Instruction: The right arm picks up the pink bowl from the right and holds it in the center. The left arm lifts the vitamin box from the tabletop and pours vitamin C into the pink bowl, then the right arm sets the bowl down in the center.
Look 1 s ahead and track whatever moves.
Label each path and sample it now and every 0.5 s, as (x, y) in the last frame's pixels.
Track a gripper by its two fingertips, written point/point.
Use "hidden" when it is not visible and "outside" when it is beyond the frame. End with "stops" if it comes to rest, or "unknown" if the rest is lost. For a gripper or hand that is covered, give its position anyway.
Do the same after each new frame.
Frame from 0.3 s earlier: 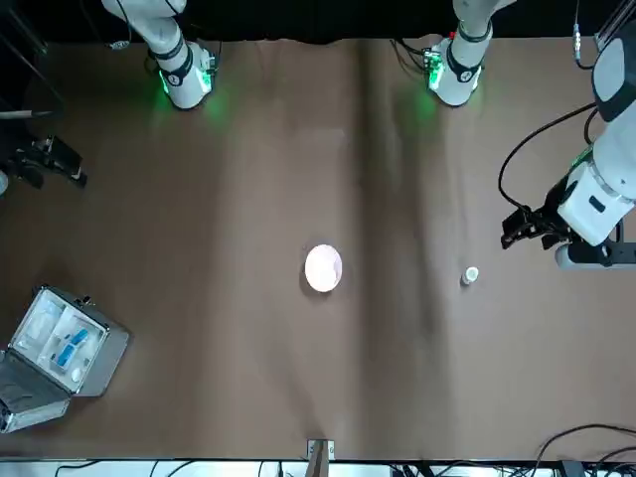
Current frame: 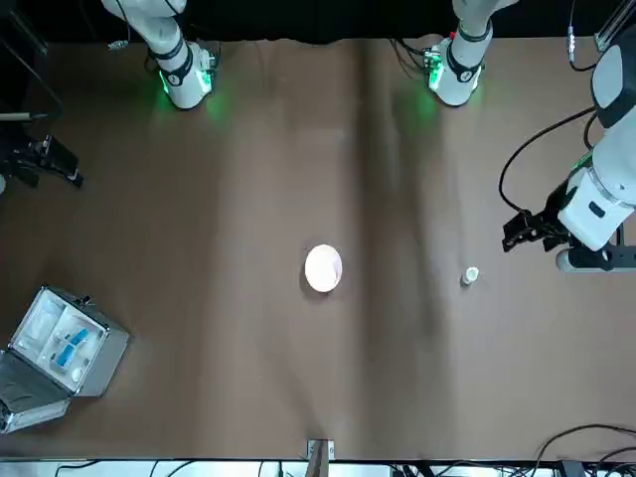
right gripper: (505, 250)/(547, 249) (518, 233)/(562, 230) (524, 220)/(569, 218)

